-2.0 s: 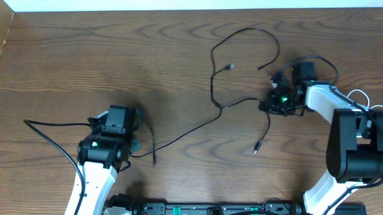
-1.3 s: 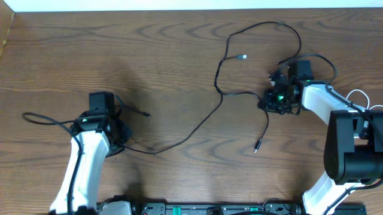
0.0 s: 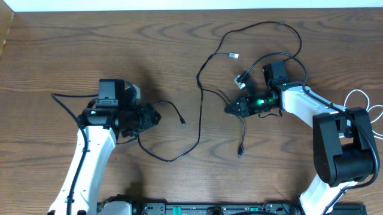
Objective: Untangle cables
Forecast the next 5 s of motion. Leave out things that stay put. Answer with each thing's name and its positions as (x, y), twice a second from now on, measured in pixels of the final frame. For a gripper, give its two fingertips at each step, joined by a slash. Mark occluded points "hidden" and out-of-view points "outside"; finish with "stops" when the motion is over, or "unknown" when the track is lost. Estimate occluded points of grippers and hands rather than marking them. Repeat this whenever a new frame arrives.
black USB cable: (182, 116) (178, 123) (179, 122) (180, 121) (180, 121) (181, 120) (183, 118) (184, 117) (185, 118) (182, 123) (173, 130)
robot's left gripper: (148, 121)/(161, 116) (170, 115)/(182, 111) (191, 113)/(201, 108) (195, 111)/(203, 107) (200, 109)/(207, 106) (198, 105)/(206, 102) (206, 104)/(214, 102) (213, 104)/(218, 102) (216, 104)/(217, 104) (209, 114)/(209, 114) (203, 126)/(204, 126)
robot's right gripper: (226, 110)/(226, 110) (218, 111)/(218, 111) (217, 111)/(217, 111) (217, 111)/(217, 111) (217, 111)/(217, 111) (217, 111)/(217, 111) (217, 111)/(217, 111) (217, 111)/(217, 111) (217, 111)/(217, 111) (224, 111)/(224, 111) (251, 107)/(251, 107)

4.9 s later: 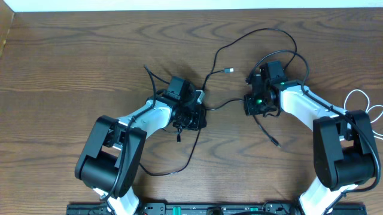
black USB cable: (175, 130) (164, 136) (158, 139) (156, 140) (156, 140) (156, 139) stops
black USB cable: (250, 80) (249, 83) (250, 82) (269, 81) (262, 72) (235, 69) (222, 78) (222, 87) stops
robot's left gripper: (204, 125)/(205, 125) (173, 124)/(174, 123) (153, 123)/(154, 123) (140, 126)/(140, 125) (132, 126)/(132, 126) (134, 124)/(134, 124) stops
robot's right gripper: (248, 108)/(248, 108) (263, 106)/(263, 106) (273, 106)/(273, 106) (286, 105)/(286, 105) (283, 100)/(283, 100) (229, 114)/(229, 114) (215, 113)/(216, 112) (221, 61)/(230, 56) (244, 49)/(254, 47) (246, 53)/(256, 53) (247, 46)/(247, 46)

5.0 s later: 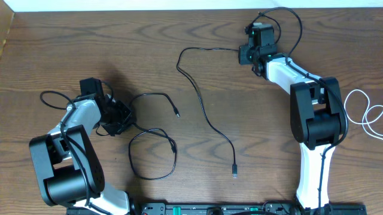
black USB cable: (222, 87) (222, 87) (224, 91) (223, 100) (216, 108) (212, 112) stops
robot's right gripper: (247, 47)/(247, 47) (253, 40)/(253, 40) (256, 57)/(256, 57) (237, 92)/(238, 92) (216, 114)/(218, 115) (215, 117)/(219, 116) (197, 109)/(217, 99) (195, 107)/(219, 95) (203, 120)/(224, 109) (209, 132)/(218, 124) (206, 142)/(219, 129)

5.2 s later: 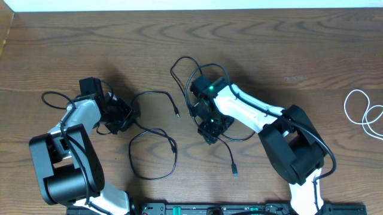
black USB cable: (212, 112) (212, 112) (213, 109) (210, 113) (209, 117) (212, 114) (211, 114) (211, 114) (215, 115) (224, 118) (228, 119)
robot's left gripper: (135, 122)/(139, 116) (135, 122)/(139, 116) (135, 123)/(141, 113) (135, 123)/(142, 113) (146, 123)/(153, 114) (133, 113)/(146, 103) (153, 123)/(169, 116) (169, 140)/(186, 133) (197, 136)/(213, 131) (209, 129)/(222, 126) (219, 123)/(220, 123)
robot's right gripper: (209, 143)/(220, 131) (214, 138)/(220, 131) (219, 132)/(219, 132) (216, 140)/(216, 140) (219, 139)/(219, 139) (218, 136)/(218, 136) (221, 134)/(226, 130) (236, 132)/(245, 127) (229, 146)/(239, 144) (224, 151)/(231, 151) (224, 151)/(227, 152)

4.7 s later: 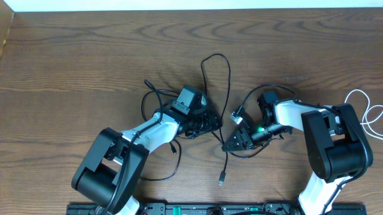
black USB cable: (228, 119) (228, 118) (229, 118) (229, 118) (226, 117) (222, 117) (221, 118) (220, 118) (219, 118) (230, 115) (239, 114)
robot's left gripper: (210, 129)/(222, 125) (224, 113)/(224, 112) (216, 113)/(217, 113) (200, 111)/(201, 111) (200, 110)/(201, 110) (204, 113)/(205, 113) (207, 115)/(208, 115) (209, 116)/(210, 116) (209, 117)/(210, 116) (209, 117)/(211, 116) (210, 115)/(215, 114)
robot's right gripper: (224, 150)/(231, 150) (224, 147)/(227, 147) (222, 118)/(227, 119) (227, 103)/(236, 105) (224, 89)/(240, 92) (211, 92)/(225, 93) (210, 92)/(223, 93) (206, 96)/(217, 97) (206, 101)/(220, 102) (219, 100)/(230, 100) (230, 97)/(237, 96)

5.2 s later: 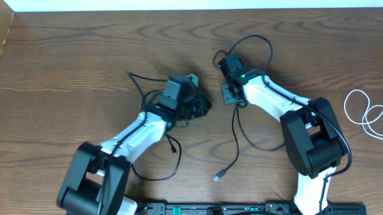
black USB cable: (241, 113) (247, 112) (248, 111) (249, 110) (251, 112) (255, 119) (259, 125) (260, 125) (261, 123) (286, 84) (332, 12)
robot's left gripper: (206, 105)/(211, 104) (157, 107)/(164, 102) (144, 114)/(166, 100) stops
robot's right gripper: (237, 96)/(239, 95) (235, 94)/(253, 93) (237, 91)/(251, 90) (240, 88)/(247, 87) (239, 90)/(239, 90) (236, 107)/(236, 107) (245, 103)/(245, 103) (245, 103)/(245, 103) (244, 99)/(244, 99) (272, 66)/(272, 66) (363, 32)/(363, 32)

